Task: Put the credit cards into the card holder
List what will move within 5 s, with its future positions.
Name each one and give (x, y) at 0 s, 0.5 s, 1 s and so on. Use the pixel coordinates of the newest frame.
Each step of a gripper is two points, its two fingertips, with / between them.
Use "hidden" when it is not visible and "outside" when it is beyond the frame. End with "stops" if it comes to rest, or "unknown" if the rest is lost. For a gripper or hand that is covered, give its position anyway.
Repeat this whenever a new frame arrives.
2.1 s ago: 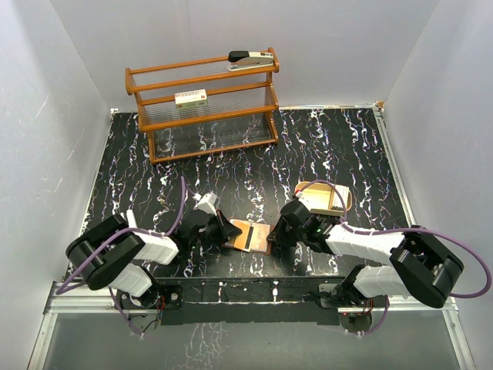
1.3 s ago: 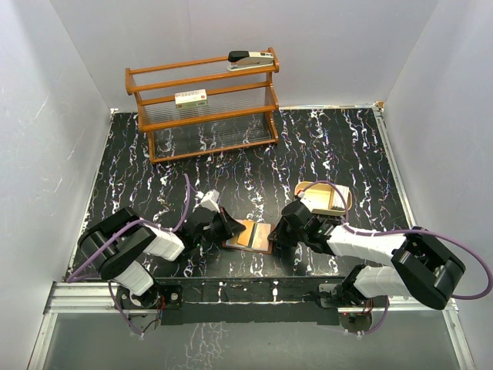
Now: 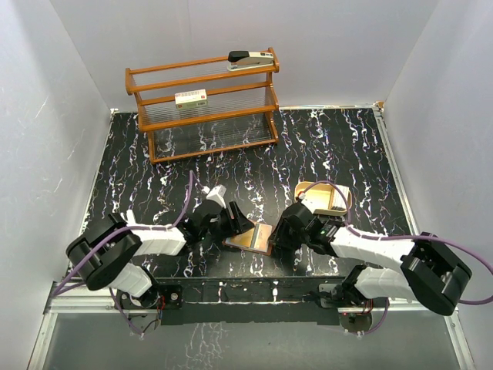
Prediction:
brown leather card holder: (249, 237) (249, 237) (250, 237) (253, 240) (255, 243) stops
orange credit card with black stripe: (246, 236) (250, 236) (253, 236) (259, 240) (261, 243) (260, 242) (263, 242) (266, 243) stops
robot's left gripper: (242, 227)/(253, 224) (249, 230)/(259, 227) (253, 232)/(262, 228) (256, 235)/(265, 232) (254, 238)/(264, 235) (256, 239)/(263, 236) (260, 240)/(260, 240) (252, 233)/(260, 231) (221, 238)/(237, 235) (228, 239)/(235, 238) (230, 240)/(232, 239)

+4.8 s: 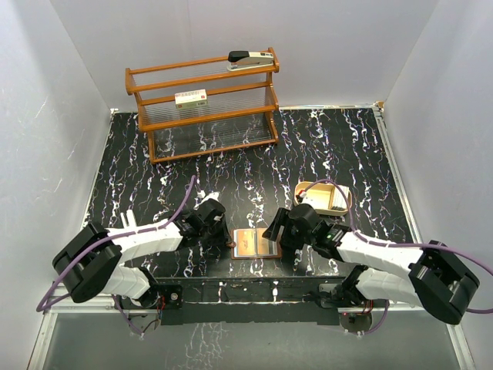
brown leather card holder: (257, 244) (256, 241) (261, 247) (266, 250) (269, 251) stops
robot's left gripper: (230, 240)/(231, 239) (233, 240)/(234, 240) (248, 241)/(249, 240) (255, 239)/(257, 238) (253, 244)/(255, 244) (242, 247)/(247, 246) (242, 246)/(250, 246) (246, 247)/(255, 249) (249, 246)/(260, 249) (247, 247)/(254, 248) (242, 251)/(248, 252)
robot's right gripper: (263, 234)/(279, 240) (260, 226)/(274, 231) (252, 226)/(265, 231) (261, 234)/(271, 236) (262, 235)/(267, 236) stops

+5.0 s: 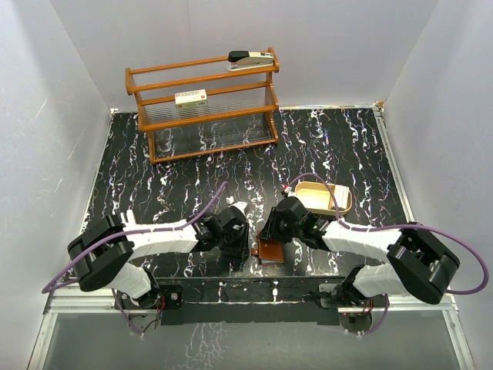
robot's left gripper: (241, 251)/(248, 252) (240, 249)/(252, 255) (245, 245)/(257, 252) (246, 243)/(257, 251) (247, 243)/(254, 249) (246, 244)/(250, 245) (240, 247)/(246, 247) (234, 247)/(239, 246) (243, 249)/(249, 247) (251, 246)/(259, 244) (254, 254)/(259, 252)
robot's right gripper: (260, 235)/(265, 236) (260, 235)/(265, 236) (261, 235)/(265, 236) (261, 235)/(266, 236) (262, 235)/(266, 236) (264, 234)/(269, 235) (263, 236)/(266, 237) (263, 238)/(267, 238) (272, 241)/(280, 241) (272, 247)/(278, 247) (272, 247)/(279, 247)

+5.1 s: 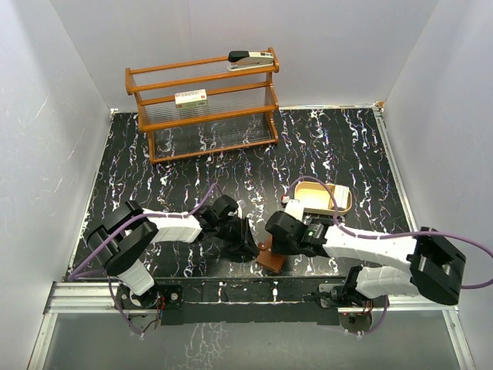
robot's left gripper: (254, 254)/(259, 252) (254, 254)/(258, 252) (252, 253)/(257, 252) (244, 246)/(252, 243) (247, 239)/(253, 237) (246, 230)/(253, 228) (250, 234)/(255, 232) stops
robot's right gripper: (273, 247)/(281, 247) (278, 248)/(294, 254) (276, 250)/(288, 254) (272, 248)/(281, 249) (268, 245)/(276, 244) (270, 247)/(281, 244) (260, 245)/(268, 244) (254, 244)/(260, 244) stops

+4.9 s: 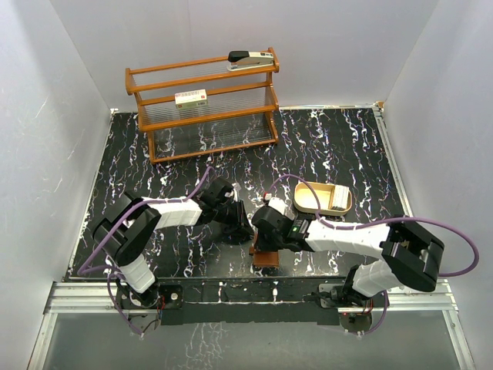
robot's left gripper: (249, 234)/(253, 233) (252, 235)/(258, 232) (256, 239)/(259, 237) (256, 238)/(257, 238) (255, 238)/(256, 237) (255, 238)/(256, 237) (251, 236)/(253, 235) (258, 245)/(259, 245) stops
robot's right gripper: (256, 246)/(258, 246) (256, 245)/(258, 245) (258, 247)/(260, 247) (261, 244)/(263, 244) (265, 245)/(267, 246) (265, 245)/(267, 245) (266, 245)/(268, 245) (266, 245)/(268, 245) (266, 245)/(269, 245) (268, 246)/(270, 246) (270, 248)/(272, 248)

